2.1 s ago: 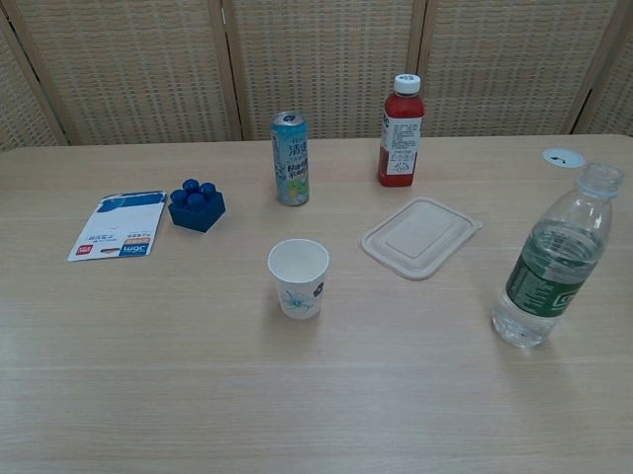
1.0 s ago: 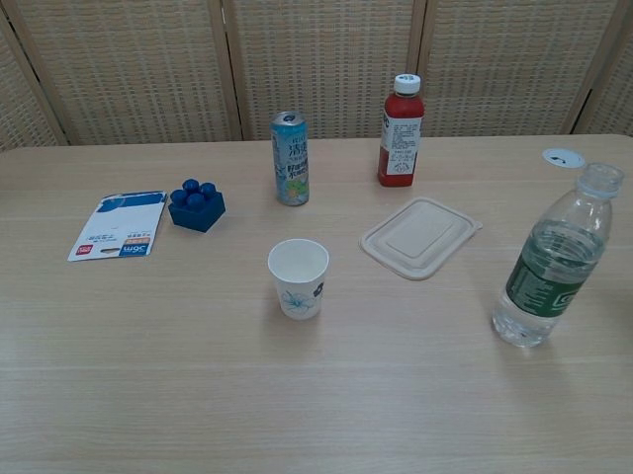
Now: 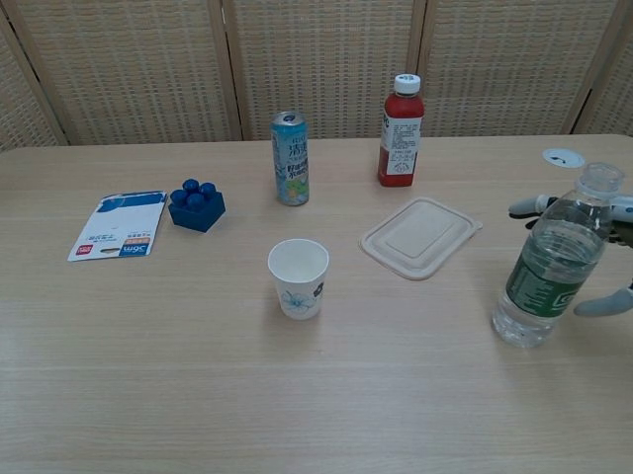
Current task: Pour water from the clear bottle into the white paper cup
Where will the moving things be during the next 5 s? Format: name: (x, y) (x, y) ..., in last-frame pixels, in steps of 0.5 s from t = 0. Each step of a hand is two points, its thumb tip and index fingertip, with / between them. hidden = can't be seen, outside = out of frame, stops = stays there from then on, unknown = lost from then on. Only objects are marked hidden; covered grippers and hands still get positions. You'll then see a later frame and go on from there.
clear water bottle with green label: (555, 261) (555, 261) (551, 263) (537, 247) (520, 193) (483, 173) (443, 171) (412, 180) (407, 187) (402, 191) (394, 190)
five-fingered robot hand: (575, 310)/(509, 209) (554, 301)/(498, 203) (534, 306)/(480, 234) (510, 276)/(494, 248) (491, 230)/(477, 200) (463, 211)/(448, 180) (429, 210)/(413, 175) (402, 219)/(387, 182) (402, 222)/(381, 186) (402, 224)/(377, 190) (398, 222)/(372, 189)

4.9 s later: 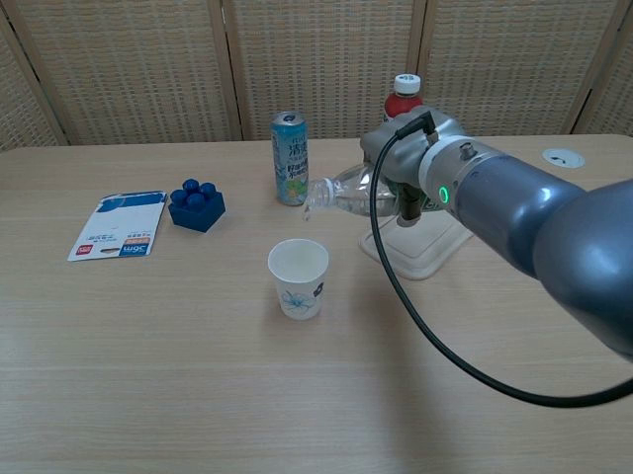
clear water bottle with green label: (394, 191) (396, 189) (397, 188) (396, 188) (394, 183) (418, 176) (452, 182) (476, 188) (489, 199) (498, 210) (498, 215)
five-fingered robot hand: (398, 222)/(372, 190) (401, 220)/(373, 188) (402, 219)/(375, 186) (397, 219)/(373, 186) (382, 217)/(368, 180) (391, 208)/(386, 175) (418, 206)/(418, 179) (440, 208)/(441, 182) (453, 216)/(455, 190) (464, 225)/(465, 200) (465, 235)/(463, 177)

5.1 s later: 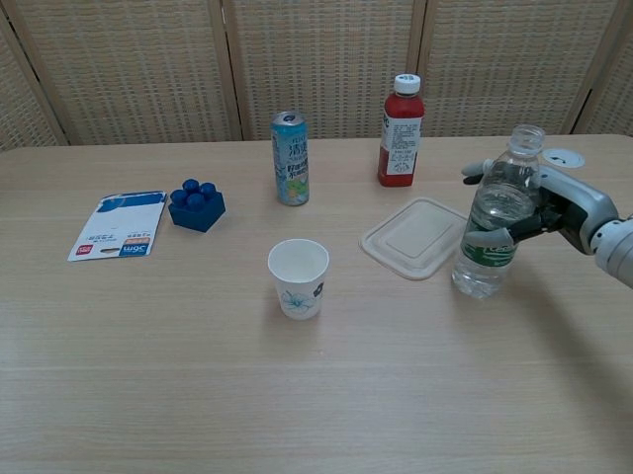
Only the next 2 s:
five-fingered robot hand: (465, 237)/(462, 172) (466, 236)/(468, 152) (481, 235)/(474, 144) (518, 234)/(496, 124) (565, 206)/(533, 83)

